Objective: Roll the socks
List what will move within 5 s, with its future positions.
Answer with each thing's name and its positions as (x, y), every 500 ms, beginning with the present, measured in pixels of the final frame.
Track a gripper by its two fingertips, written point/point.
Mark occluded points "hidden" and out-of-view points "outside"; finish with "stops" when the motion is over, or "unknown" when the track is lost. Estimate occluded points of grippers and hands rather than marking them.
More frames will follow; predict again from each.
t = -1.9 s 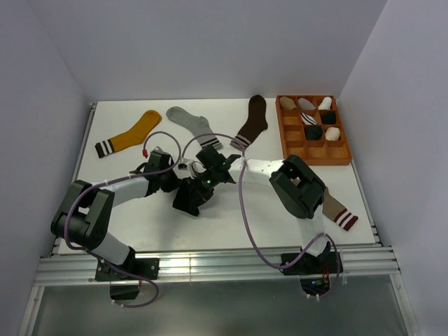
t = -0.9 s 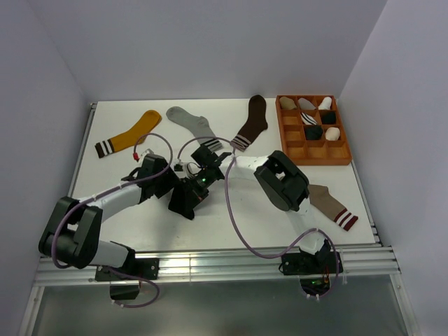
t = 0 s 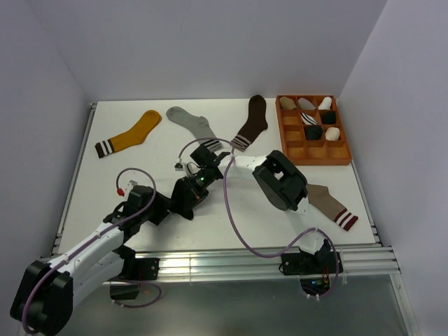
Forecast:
black sock: (189, 196) (192, 195) (194, 192) (196, 189) stops
robot's left gripper: (168, 212)/(175, 201) (172, 206)/(175, 202) (180, 193)/(183, 190) (181, 194)/(184, 191) (181, 194)/(184, 192) (181, 194)/(185, 191) (182, 194)/(185, 191) (181, 192)/(185, 190) (173, 194)/(186, 184) (172, 198)/(183, 188) (177, 198)/(186, 189)
robot's right gripper: (186, 212)/(186, 212) (186, 212)/(186, 212) (198, 207)/(205, 201) (183, 206)/(190, 197) (185, 209)/(192, 200) (186, 208)/(194, 198) (187, 208)/(195, 198) (193, 200)/(193, 200) stops

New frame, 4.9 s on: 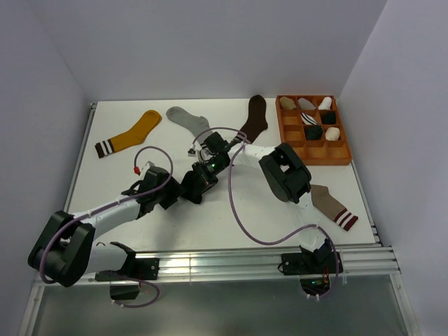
robot's left gripper: (176, 198)/(185, 189) (177, 196)/(185, 187) (183, 192)/(185, 189) (186, 190)/(189, 188) (186, 189)/(189, 187) (186, 189)/(190, 187) (187, 189)/(191, 187) (188, 186)/(192, 185) (186, 186)/(195, 182) (176, 187)/(187, 180) (190, 176)/(194, 173)
robot's right gripper: (194, 198)/(195, 198) (194, 199)/(195, 199) (196, 200)/(197, 200) (203, 205)/(211, 201) (201, 199)/(211, 190) (195, 204)/(205, 193) (193, 209)/(201, 198) (199, 198)/(200, 197) stops

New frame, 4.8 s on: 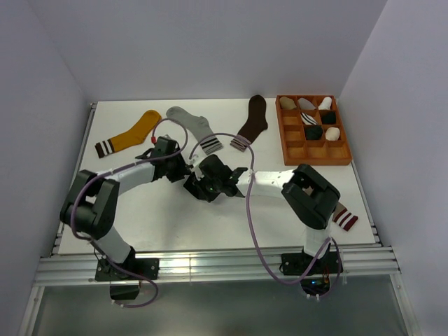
robot's left gripper: (184, 177)/(191, 173) (201, 174)/(202, 173) (204, 174)/(205, 174) (200, 173)/(205, 172) (175, 163)/(186, 157) (177, 192)/(186, 185) (184, 186)/(194, 178) (188, 185)/(197, 178) (192, 184)/(196, 181) stops
robot's right gripper: (201, 197)/(201, 197) (201, 199)/(201, 199) (200, 199)/(200, 199) (201, 198)/(201, 198) (201, 198)/(201, 198) (201, 198)/(201, 198) (201, 197)/(201, 197) (201, 197)/(201, 197) (201, 196)/(201, 196) (206, 191)/(213, 188) (192, 199)/(200, 190)

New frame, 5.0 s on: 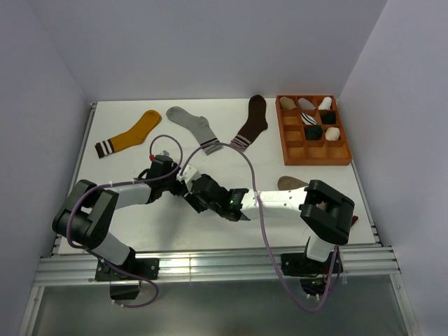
black sock: (201, 187) (201, 187) (201, 187) hidden (195, 188) (192, 189) (191, 193) (191, 196) (194, 195) (193, 195) (196, 192)
robot's left gripper: (192, 187)/(196, 184) (192, 188)/(196, 184) (192, 188)/(196, 184) (191, 186)/(195, 183) (179, 189)/(189, 182) (168, 202)/(180, 189) (176, 196)/(186, 185) (180, 192)/(184, 188) (184, 190)/(186, 187) stops
robot's right gripper: (192, 199)/(199, 191) (195, 201)/(201, 193) (195, 199)/(203, 190) (198, 194)/(202, 190) (197, 194)/(200, 190) (192, 194)/(196, 192) (189, 200)/(192, 200) (191, 199)/(193, 200) (197, 197)/(205, 194) (190, 204)/(200, 193) (191, 206)/(199, 193)

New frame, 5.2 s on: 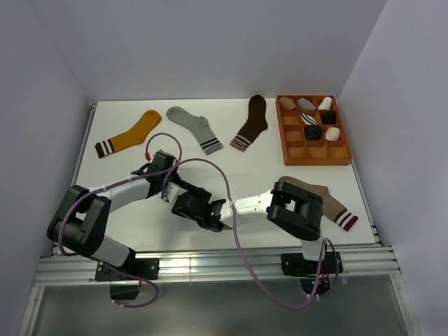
robot's left gripper: (185, 189)/(187, 187) (185, 188)/(187, 187) (177, 191)/(188, 183) (147, 167)/(159, 155) (170, 186)/(181, 176) (187, 189)/(198, 179) (194, 184)/(201, 177) (198, 183)/(202, 179) (197, 183)/(202, 180) stops
robot's right gripper: (191, 205)/(198, 191) (196, 196)/(198, 194) (198, 194)/(199, 193) (204, 191)/(205, 189) (205, 190)/(206, 189) (203, 190)/(204, 189) (203, 190)/(204, 189) (204, 192)/(209, 188) (199, 203)/(212, 187) (199, 200)/(212, 185) (202, 193)/(206, 189)

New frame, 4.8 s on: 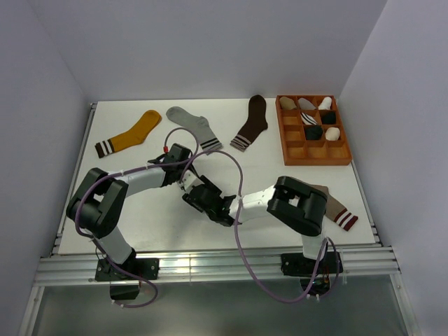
robot's left gripper: (198, 186)/(203, 183) (198, 187)/(202, 184) (172, 167)/(185, 156) (125, 151)/(142, 136) (113, 169)/(135, 155) (117, 171)/(140, 159) stops
robot's right gripper: (198, 197)/(207, 187) (204, 192)/(206, 190) (211, 198)/(214, 195) (254, 170)/(258, 169) (298, 146)/(302, 147) (315, 151)/(319, 153) (316, 148)/(320, 150) (314, 152)/(318, 154) (312, 153)/(317, 156) (311, 151)/(320, 156) (314, 151)/(320, 155)

